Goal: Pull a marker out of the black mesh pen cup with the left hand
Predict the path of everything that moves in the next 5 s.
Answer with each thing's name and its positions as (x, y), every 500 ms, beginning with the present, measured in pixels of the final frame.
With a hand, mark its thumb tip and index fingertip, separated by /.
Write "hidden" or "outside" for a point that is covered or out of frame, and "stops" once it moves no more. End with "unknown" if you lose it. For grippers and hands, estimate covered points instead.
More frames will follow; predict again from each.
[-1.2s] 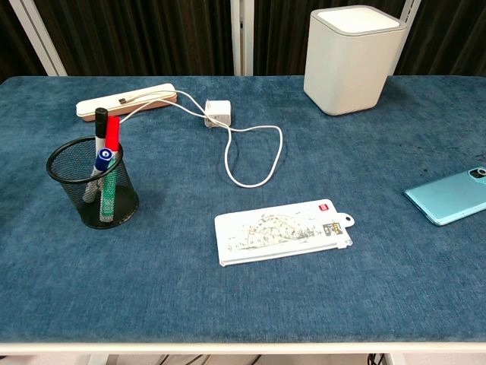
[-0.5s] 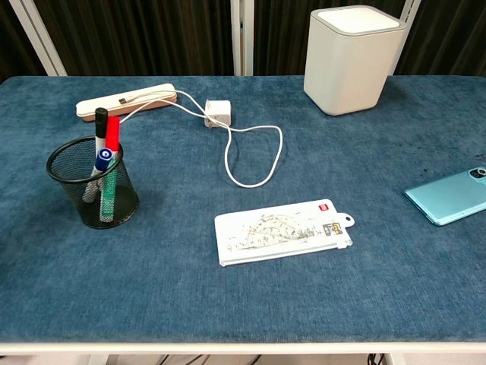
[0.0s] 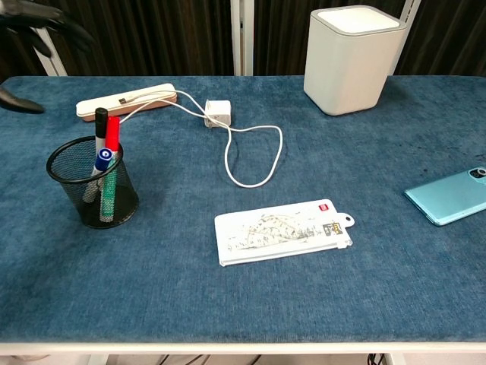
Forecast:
black-capped white marker: (101, 151) (101, 151) (101, 151) (101, 151) (101, 150) (100, 150) (97, 144) (94, 111) (86, 32) (62, 86) (63, 122)
left robot hand: (43, 109)/(90, 50) (80, 127)/(117, 85) (86, 130)/(110, 102) (96, 129)/(115, 109) (101, 130)/(112, 115) (99, 129)/(108, 116) (94, 122)/(102, 109) (89, 110)/(97, 99) outside (59, 62)/(64, 51) (64, 100)/(71, 89)

